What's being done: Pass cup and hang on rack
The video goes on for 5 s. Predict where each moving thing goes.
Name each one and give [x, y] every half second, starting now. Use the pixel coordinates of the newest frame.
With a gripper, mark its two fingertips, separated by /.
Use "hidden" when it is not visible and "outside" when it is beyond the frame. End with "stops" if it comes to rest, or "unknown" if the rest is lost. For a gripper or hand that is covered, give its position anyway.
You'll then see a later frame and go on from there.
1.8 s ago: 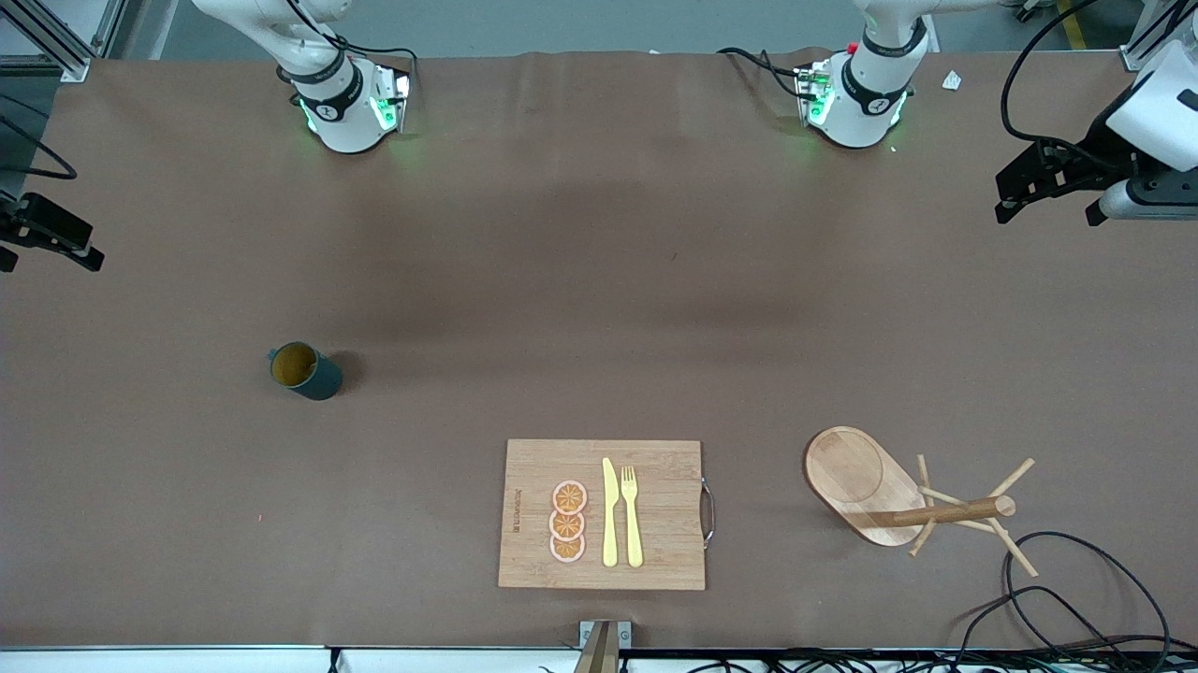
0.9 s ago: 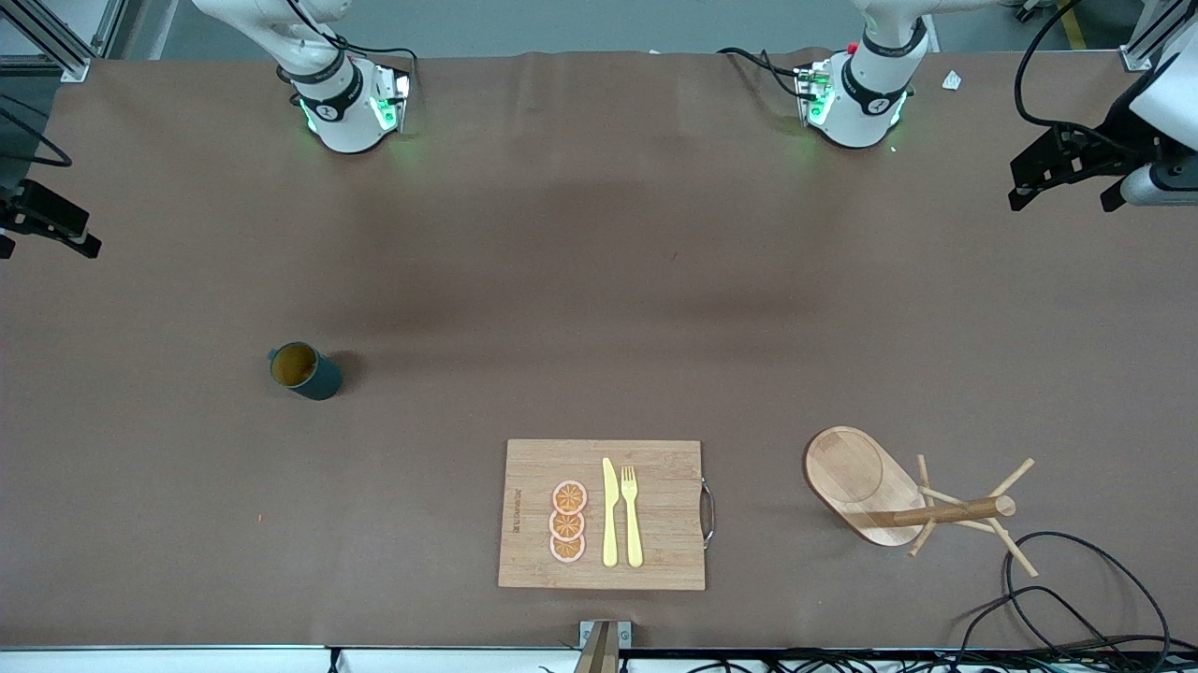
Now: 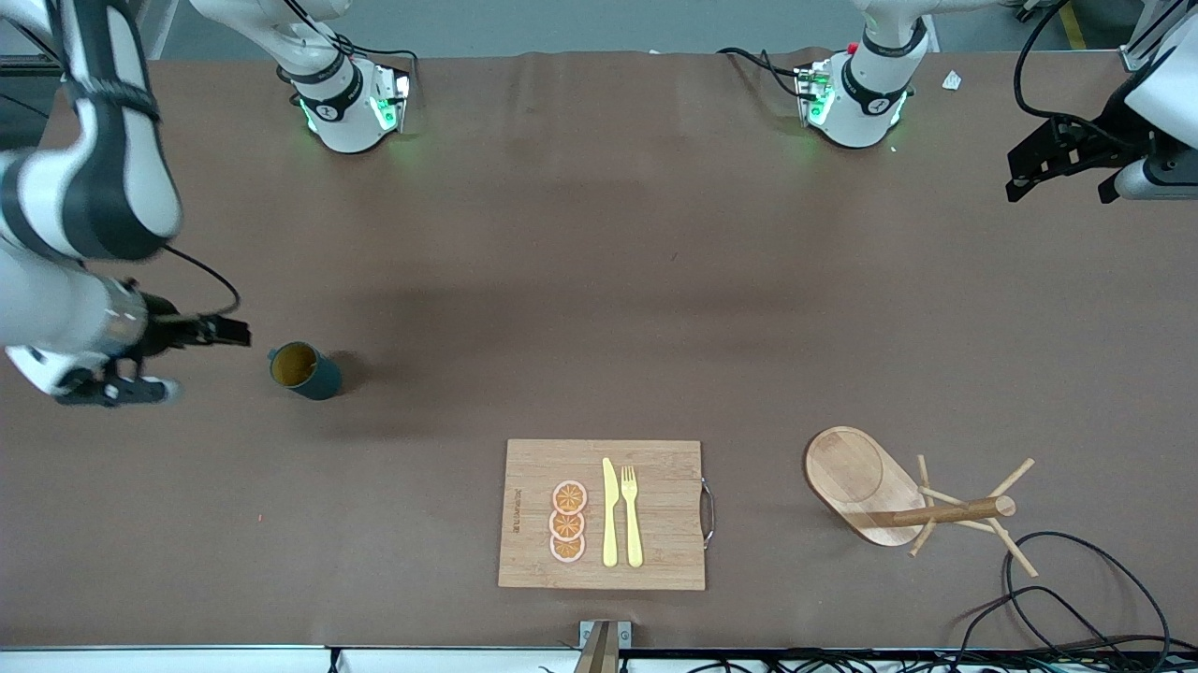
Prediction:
dark teal mug: [305, 370] [305, 370] [305, 370] [310, 373] [356, 380] [481, 370] hidden hidden hidden hidden hidden
robot's left gripper: [1012, 196]/[1096, 197] [1003, 200]/[1088, 201] [1002, 203]/[1087, 205] [1003, 205]/[1087, 206] [1006, 205]/[1091, 206] [1001, 212]/[1084, 214] [998, 214]/[1081, 216] [976, 220]/[1058, 222] [930, 227]/[1009, 228] [862, 233]/[939, 226] [800, 238]/[872, 220]
robot's right gripper: [179, 338]/[241, 335] [249, 370]/[301, 371] [290, 365]/[334, 367] [316, 364]/[324, 365] [353, 380]/[355, 381] [488, 356]/[491, 356] [627, 330]/[629, 330] [664, 331]/[666, 331] [666, 337]/[670, 337] [653, 341]/[689, 347] [567, 400]/[621, 416]

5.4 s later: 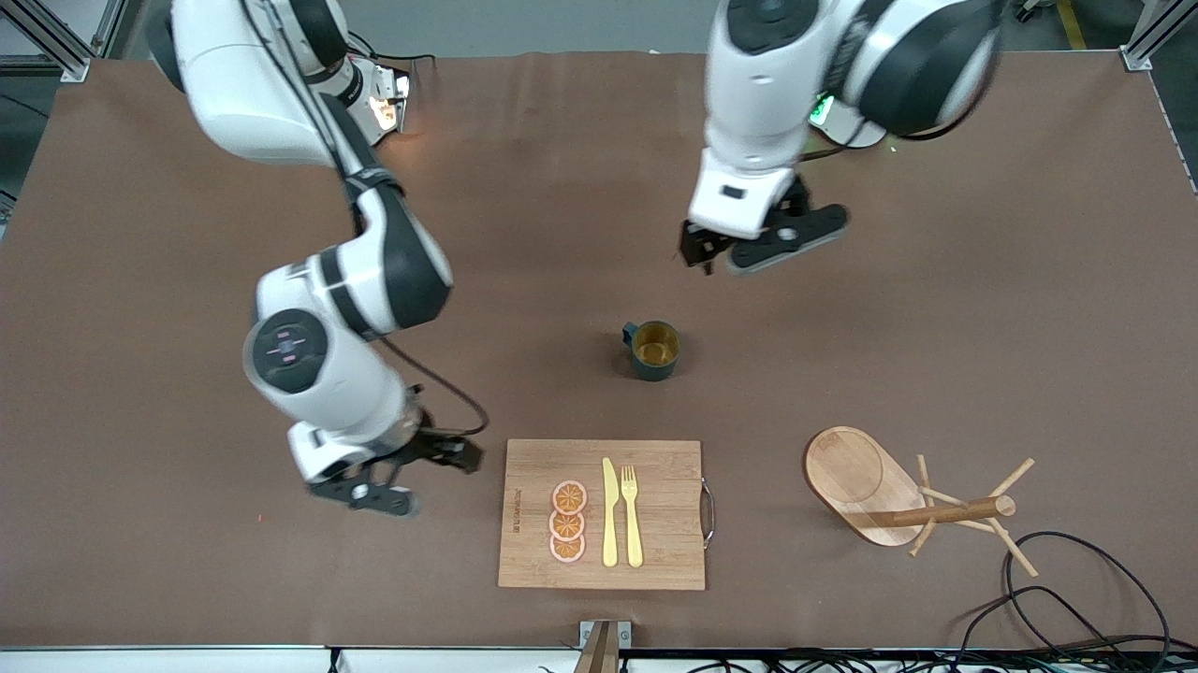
dark teal mug: [651, 350] [651, 350] [651, 350] [651, 350] [651, 350] [651, 350] [651, 350] [651, 350] [656, 358] [668, 366] [712, 377]
robot's left gripper: [708, 268]/[771, 242] [612, 298]/[663, 268] [578, 324]/[618, 292] [588, 333]/[621, 300] [591, 329]/[622, 296] [604, 333]/[632, 300] [617, 340]/[641, 312] [622, 341]/[641, 319] [630, 336]/[637, 328] [635, 353]/[643, 344] [677, 354]/[685, 343]
robot's right gripper: [409, 454]/[468, 467] [234, 464]/[295, 477] [127, 414]/[194, 420] [49, 309]/[123, 313] [11, 272]/[90, 273] [28, 282]/[108, 281] stops

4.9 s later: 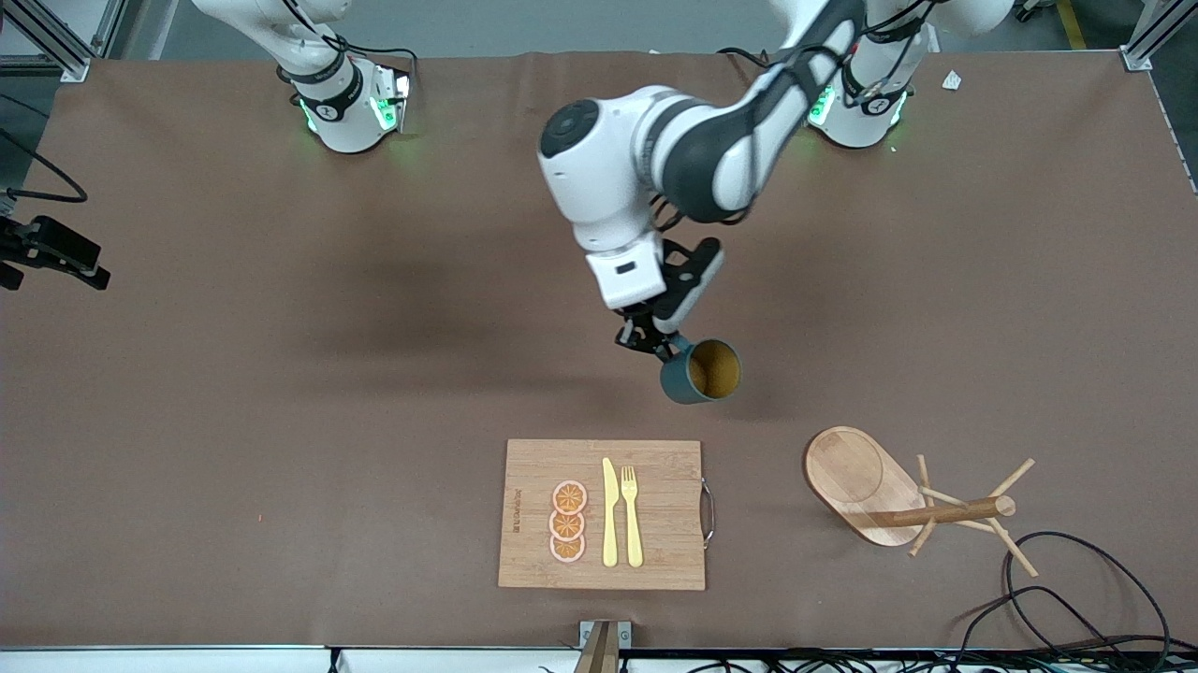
dark teal mug: [700, 372] [752, 393] [781, 409] [828, 440] [860, 463] [874, 476] [893, 485] [904, 491] [909, 489] stops
robot's left gripper: [666, 354]/[673, 343] [725, 367]/[733, 356] [771, 389]/[776, 376] [839, 421]/[839, 406] [863, 452]/[861, 437] [890, 465]/[887, 450] [910, 476]/[906, 461] [924, 483]/[919, 468] [930, 484]/[925, 469] stops

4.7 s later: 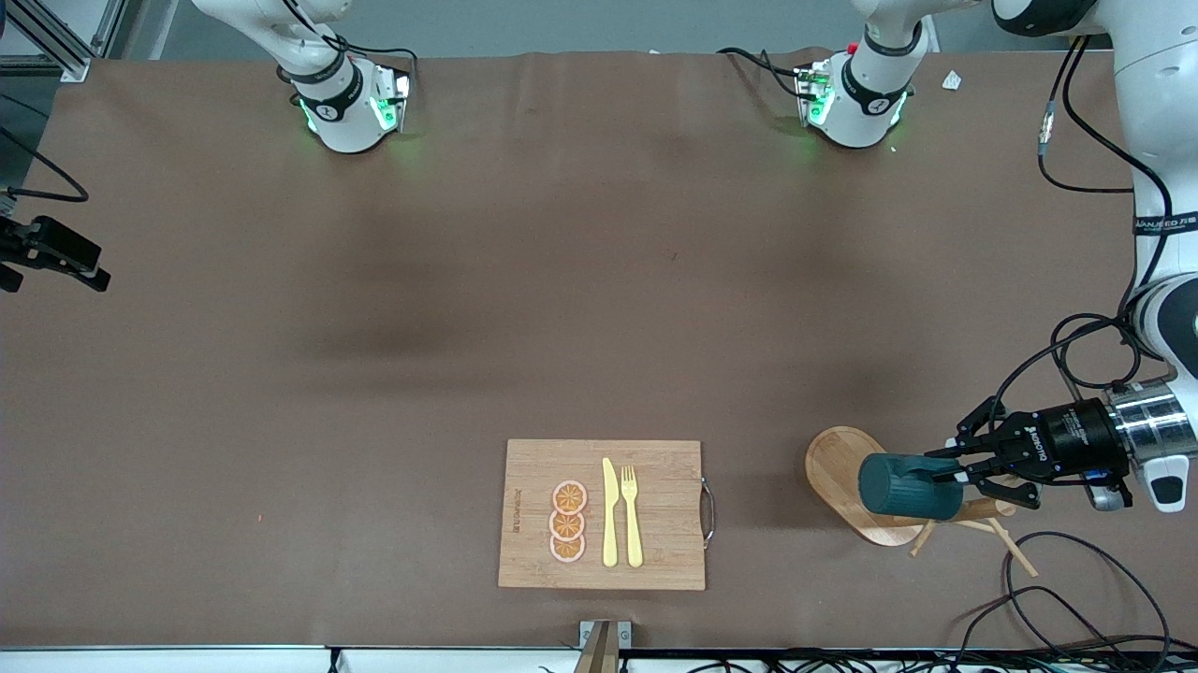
robot's left gripper: [933, 477]/[929, 462] [943, 479]/[938, 464] [954, 480]/[948, 465] [953, 482]/[948, 467] [951, 493]/[938, 455] [967, 493]/[949, 429] [913, 425]/[930, 373] [895, 391]/[945, 363] [962, 366]/[1038, 359] [1037, 298]/[1124, 292] [1020, 233]/[1104, 228]

